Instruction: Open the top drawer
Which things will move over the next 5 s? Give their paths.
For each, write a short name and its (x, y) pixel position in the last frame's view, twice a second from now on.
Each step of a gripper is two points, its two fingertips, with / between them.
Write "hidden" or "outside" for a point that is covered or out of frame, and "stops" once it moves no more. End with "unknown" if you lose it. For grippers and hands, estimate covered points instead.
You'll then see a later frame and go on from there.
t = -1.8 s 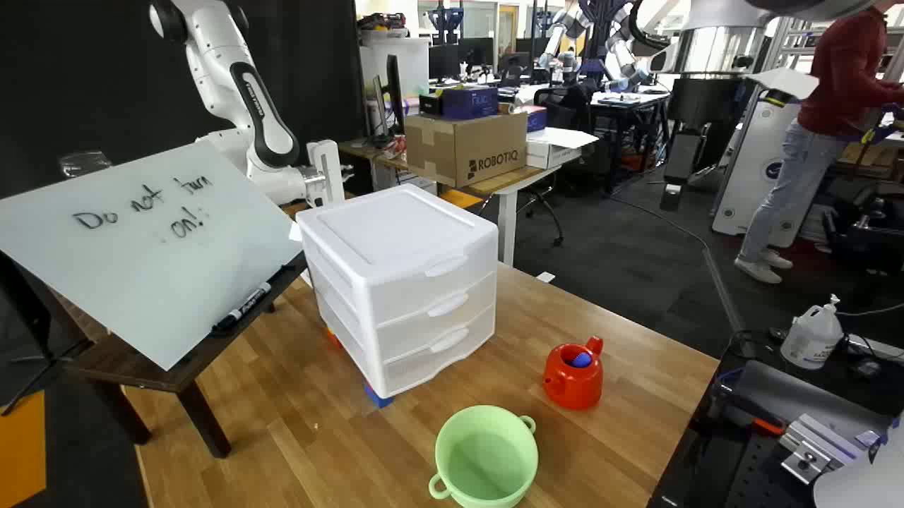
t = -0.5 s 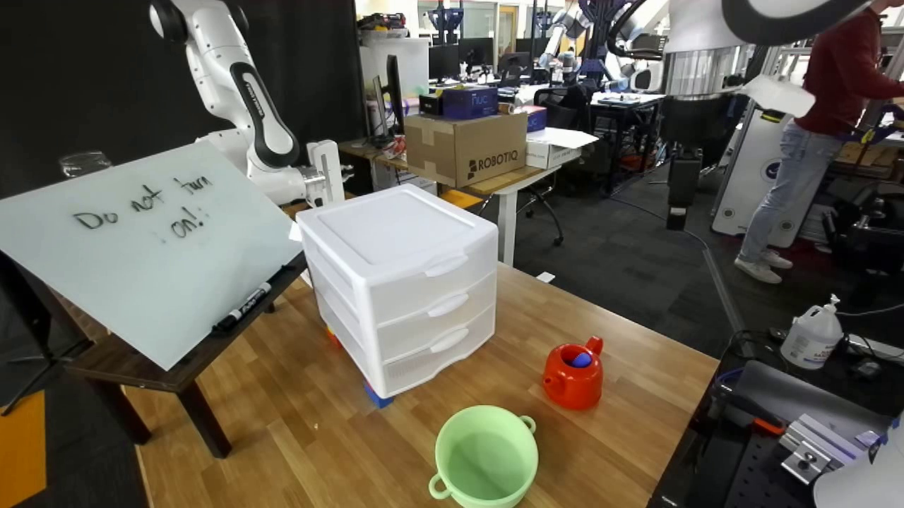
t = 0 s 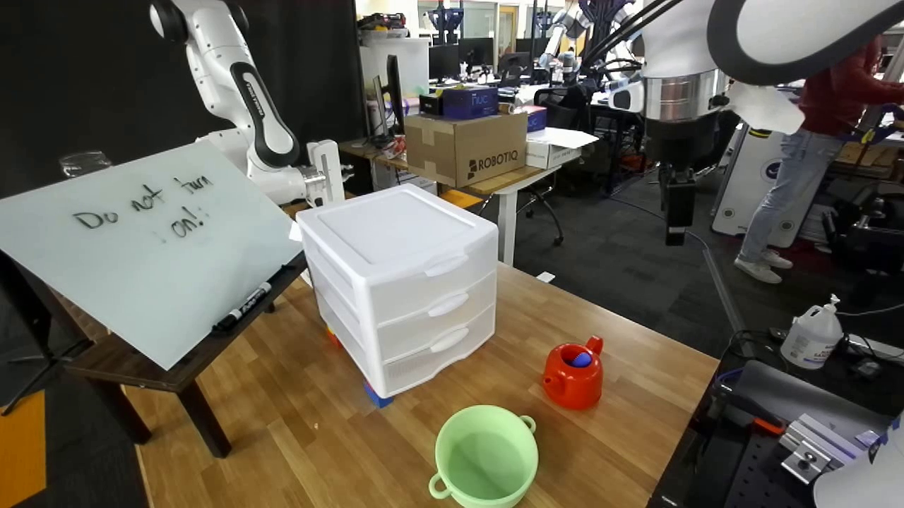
gripper: (667, 209)/(673, 241) (667, 209)/(673, 241) (667, 209)/(673, 241) (667, 209)/(673, 241) (639, 223)/(663, 259) (609, 233)/(642, 273) (607, 234)/(641, 273) (556, 249)/(608, 286) (528, 246)/(584, 283) (528, 246)/(584, 283) (501, 253)/(560, 293)

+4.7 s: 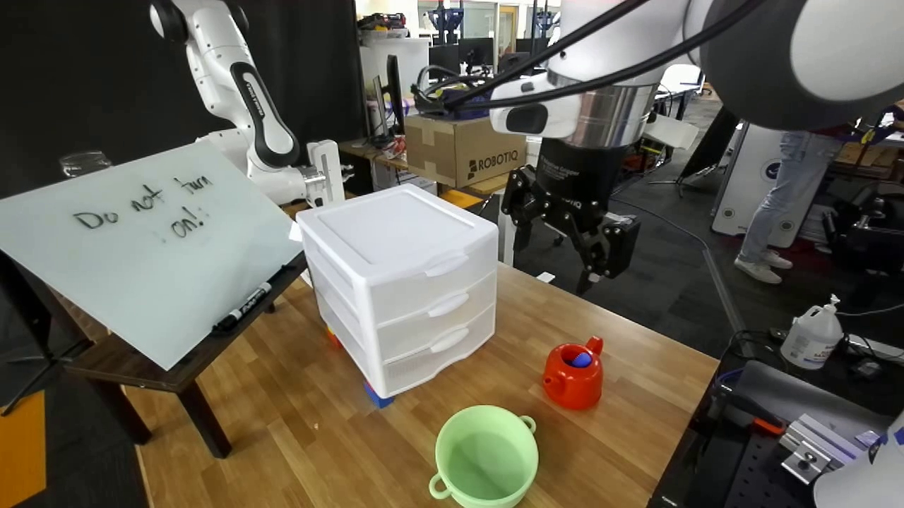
gripper: (519, 247)/(577, 286) (496, 248)/(548, 290) (495, 242)/(536, 292) (496, 241)/(536, 291) (494, 242)/(534, 291) (487, 255)/(530, 301) (473, 255)/(520, 296) (471, 264)/(518, 305) (471, 262)/(517, 303) (465, 251)/(511, 292) (449, 257)/(498, 294)

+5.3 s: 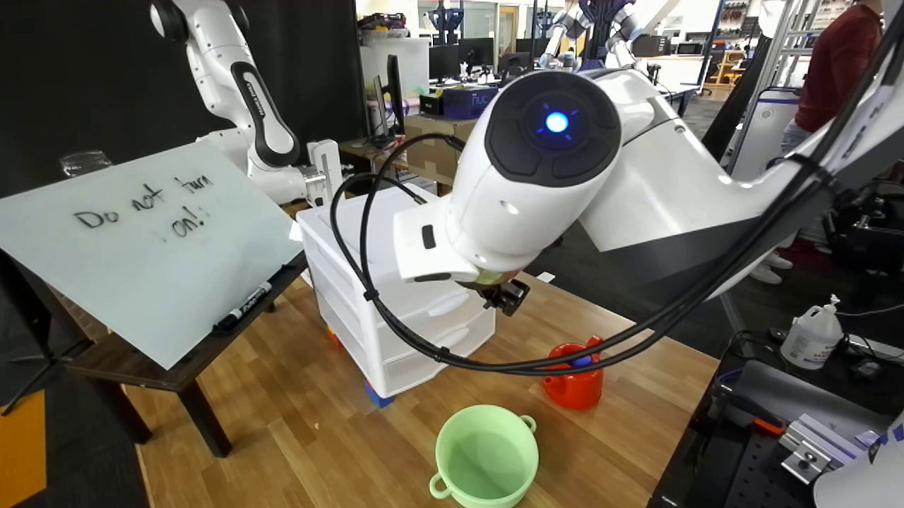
gripper: (433, 266)/(484, 300) (435, 270)/(486, 303) (443, 267)/(492, 299) (453, 271)/(501, 303) (451, 268)/(499, 301) (450, 261)/(497, 295) (451, 261)/(497, 295) (451, 261)/(497, 295) (453, 248)/(497, 282) (458, 247)/(497, 285) (444, 254)/(482, 295)

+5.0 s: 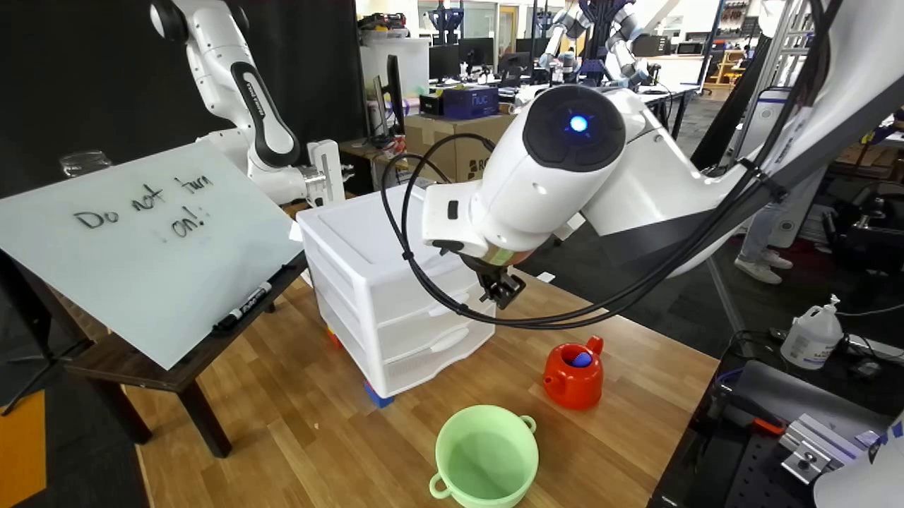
gripper: (444, 254)/(482, 295) (455, 268)/(488, 313) (457, 269)/(489, 314) (457, 269)/(490, 314) (451, 260)/(485, 305) (449, 243)/(484, 287) (450, 246)/(484, 290) (449, 246)/(484, 290) (449, 247)/(484, 290) (449, 247)/(484, 290) (457, 248)/(490, 291)

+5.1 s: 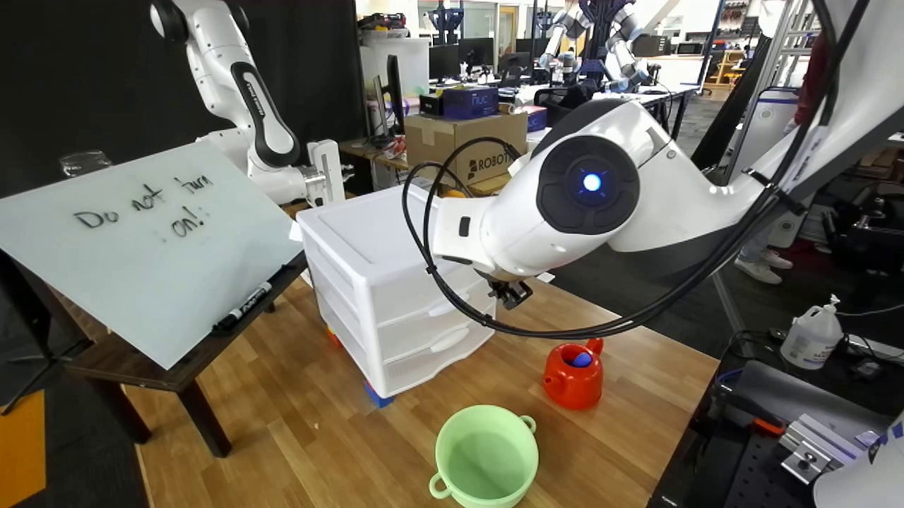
gripper: (457, 248)/(490, 291) (459, 260)/(480, 287) (461, 267)/(467, 276) (451, 255)/(477, 284) (435, 241)/(473, 279) (428, 252)/(466, 288) stops

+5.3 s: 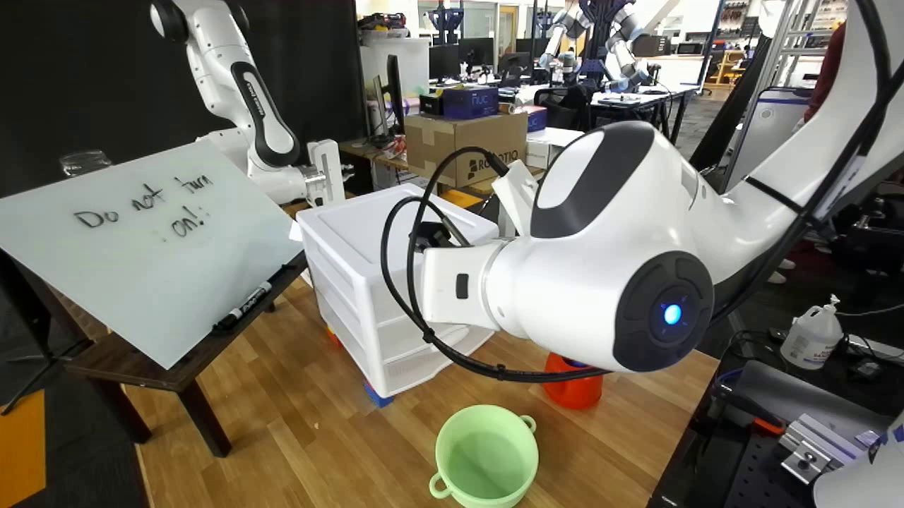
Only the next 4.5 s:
gripper: (418, 251)/(458, 293) (443, 253)/(476, 295) (443, 251)/(475, 294) (443, 251)/(475, 294) (444, 250)/(475, 292) stops

